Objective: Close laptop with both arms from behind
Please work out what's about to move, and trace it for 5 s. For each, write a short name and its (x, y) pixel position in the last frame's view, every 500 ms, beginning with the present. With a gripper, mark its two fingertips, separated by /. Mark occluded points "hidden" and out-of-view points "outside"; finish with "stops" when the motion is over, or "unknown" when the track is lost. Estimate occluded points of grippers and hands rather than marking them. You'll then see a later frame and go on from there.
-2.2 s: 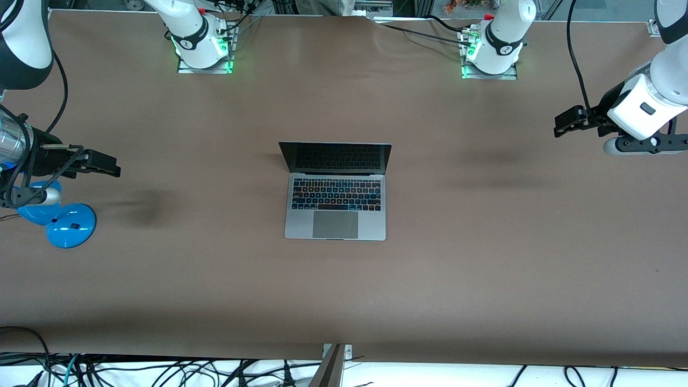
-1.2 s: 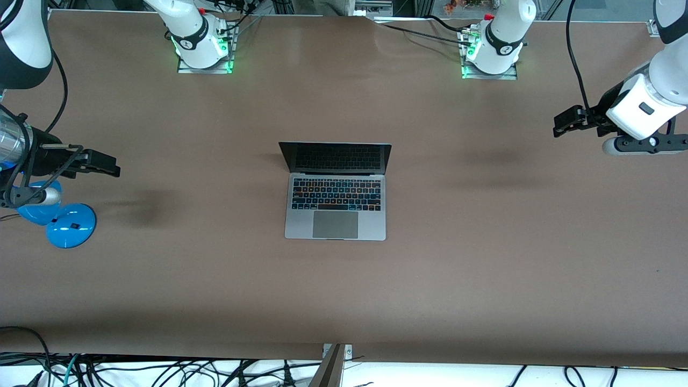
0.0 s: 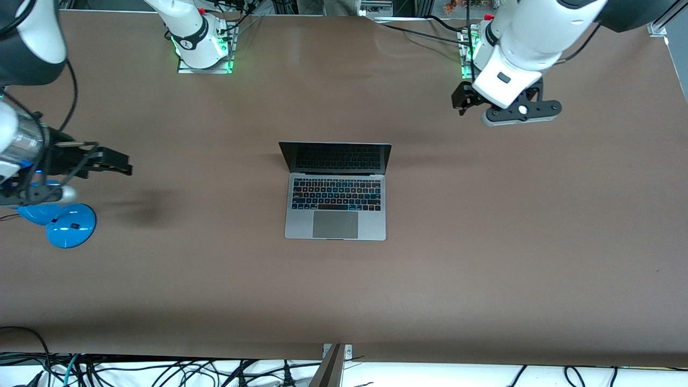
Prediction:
robot's left gripper: (461, 112)/(502, 107) (441, 104)/(480, 98) (417, 97)/(455, 94) (386, 98)/(412, 96) (387, 106)/(387, 106) (382, 117)/(382, 117) (376, 121)/(377, 121) (374, 133)/(374, 133) (373, 141)/(374, 141) (376, 147)/(377, 146) (382, 154)/(382, 154)
robot's right gripper: (89, 174)/(130, 172) (149, 162)/(189, 161) (203, 145)/(243, 146) (236, 141)/(274, 140) (269, 140)/(300, 142) (294, 138)/(309, 139) (312, 138)/(320, 138) (317, 143)/(320, 143) (321, 150)/(323, 150) (322, 152)/(324, 152) (322, 142)/(324, 143)

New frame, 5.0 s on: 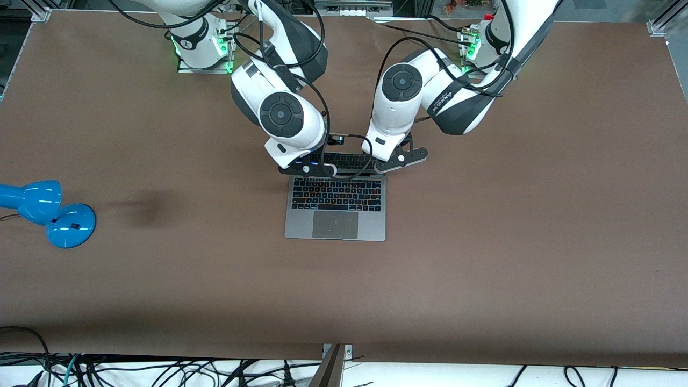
robot's left gripper: (382, 154)/(382, 154) (383, 157)/(383, 157) (383, 159)/(383, 158) (383, 161)/(383, 160) (385, 169)/(386, 169) (385, 174)/(386, 174) (381, 179)/(381, 179) (382, 187)/(382, 187) (384, 193)/(384, 192) (384, 200)/(385, 200) (381, 203)/(382, 203)
robot's right gripper: (322, 142)/(324, 143) (329, 141)/(330, 141) (326, 149)/(327, 149) (323, 155)/(324, 155) (320, 162)/(321, 162) (315, 166)/(316, 166) (311, 176)/(311, 176) (310, 183)/(310, 183) (311, 191)/(311, 191) (310, 195)/(310, 195) (310, 204)/(310, 204)

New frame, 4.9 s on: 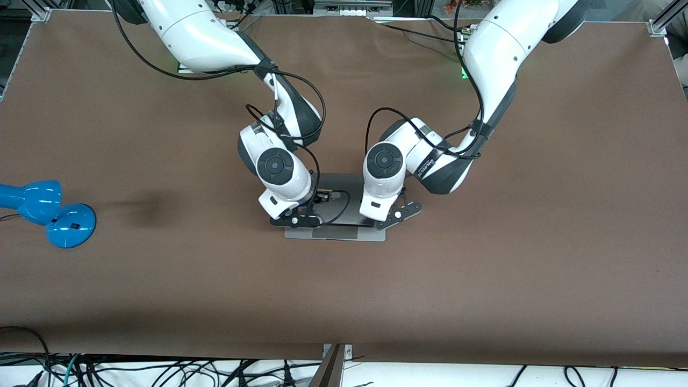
robot's left gripper: (382, 202)/(382, 202) (380, 204)/(381, 204) (381, 206)/(381, 206) (380, 206)/(380, 206) (377, 207)/(377, 207) (377, 207)/(378, 207) (377, 210)/(378, 209) (385, 215)/(400, 206) (406, 218)/(434, 202) (448, 205)/(480, 191) (491, 192)/(526, 180)
robot's right gripper: (310, 202)/(310, 202) (309, 207)/(309, 207) (309, 213)/(310, 213) (309, 216)/(310, 216) (310, 219)/(311, 219) (311, 220)/(311, 220) (310, 221)/(311, 221) (292, 223)/(314, 223) (263, 206)/(297, 211) (204, 186)/(242, 194) (123, 181)/(166, 184)

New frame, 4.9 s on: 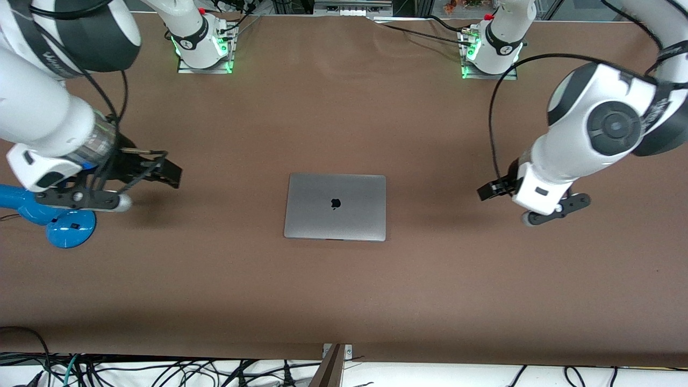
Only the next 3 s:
robot's left gripper: (484, 195)/(518, 183) (528, 173)/(566, 163) (556, 153)/(596, 145) (591, 138)/(632, 132) (599, 133)/(641, 128) stops
robot's right gripper: (133, 181)/(176, 184) (89, 175)/(134, 180) (48, 166)/(91, 172) (49, 166)/(92, 169) (64, 165)/(107, 165) (57, 165)/(102, 166) (63, 163)/(109, 163)

